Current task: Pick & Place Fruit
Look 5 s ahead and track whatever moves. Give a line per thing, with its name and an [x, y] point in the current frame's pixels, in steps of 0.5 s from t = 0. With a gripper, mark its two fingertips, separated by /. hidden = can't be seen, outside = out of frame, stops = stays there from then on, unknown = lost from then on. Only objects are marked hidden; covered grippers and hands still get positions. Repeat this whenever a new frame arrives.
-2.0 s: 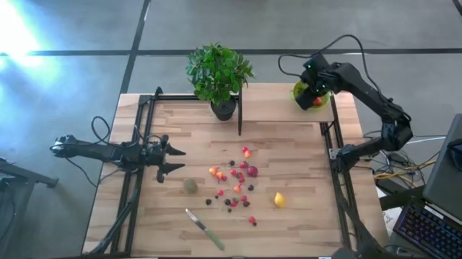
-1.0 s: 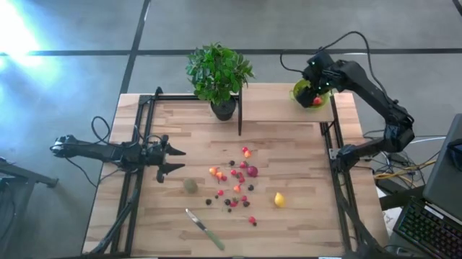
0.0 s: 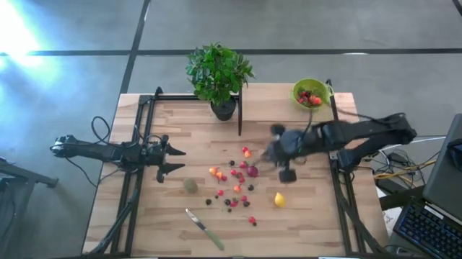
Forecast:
robot's right gripper: [263, 161]/[262, 157] [255, 187]/[253, 182] [255, 192]/[250, 184] [253, 191]/[248, 182] [254, 193]/[250, 184] [253, 193]/[250, 186] [253, 194]/[251, 190] [252, 196]/[249, 188] [252, 195]/[250, 189] [252, 194]/[250, 190] [255, 192]/[253, 187]

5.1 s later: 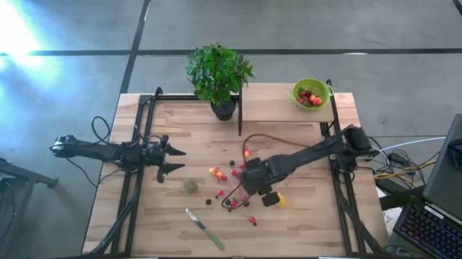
robot's right gripper: [257, 189]/[255, 184] [269, 137]/[269, 132] [293, 97]/[296, 93] [305, 99]/[308, 95] [305, 100]/[309, 97] [303, 100]/[310, 93] [301, 97]/[308, 90] [279, 120]/[281, 111] [261, 173]/[260, 163] [257, 207]/[254, 198] [254, 224]/[252, 214]

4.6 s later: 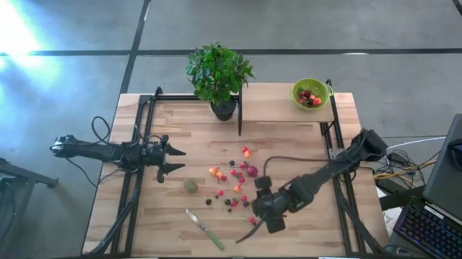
robot's right gripper: [257, 211]/[255, 203] [253, 225]/[251, 215] [250, 225]/[249, 215] [252, 222]/[252, 212] [251, 223]/[251, 213] [250, 222]/[250, 214] [250, 221]/[250, 215] [248, 224]/[248, 213] [248, 221]/[248, 215] [249, 221]/[248, 215] [263, 192]/[263, 186]

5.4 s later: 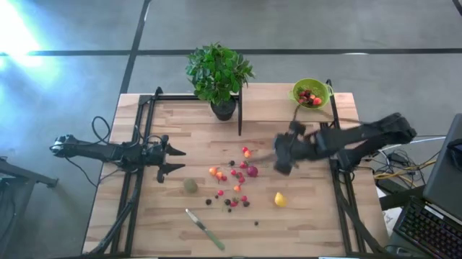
red cherry: hidden [301, 100] [306, 93] [308, 94] [308, 96] [311, 95] hidden hidden [312, 94] stops
robot's right gripper: [275, 147]/[277, 142] [294, 108]/[298, 104] [307, 95]/[312, 92] [310, 101]/[315, 98] [311, 100]/[317, 97] [308, 98]/[317, 93] [289, 99]/[293, 95] [271, 123]/[271, 119] [277, 169]/[275, 166] [268, 199]/[267, 196] [263, 219]/[263, 219]

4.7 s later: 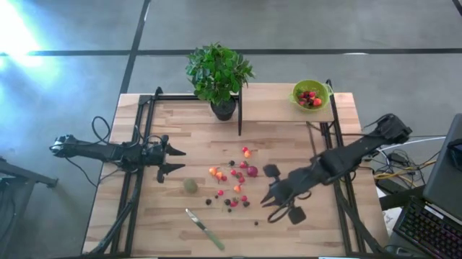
robot's right gripper: [264, 207]/[263, 205] [264, 229]/[264, 229] [260, 234]/[259, 234] [257, 232]/[252, 225] [256, 230]/[252, 219] [257, 230]/[254, 220] [257, 228]/[255, 220] [256, 225]/[255, 223] [257, 224]/[256, 223] [266, 196]/[265, 195] [280, 137]/[280, 135]

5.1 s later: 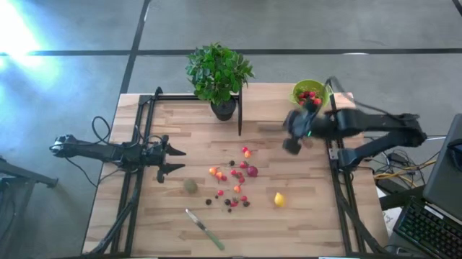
robot's right gripper: [284, 125]/[285, 123] [307, 92]/[308, 91] [308, 94]/[309, 93] [309, 97]/[310, 96] [307, 98]/[311, 95] [306, 95]/[314, 90] [293, 113]/[296, 109] [278, 158]/[277, 155] [282, 185]/[282, 185] [285, 196]/[285, 196] [283, 194]/[283, 194]

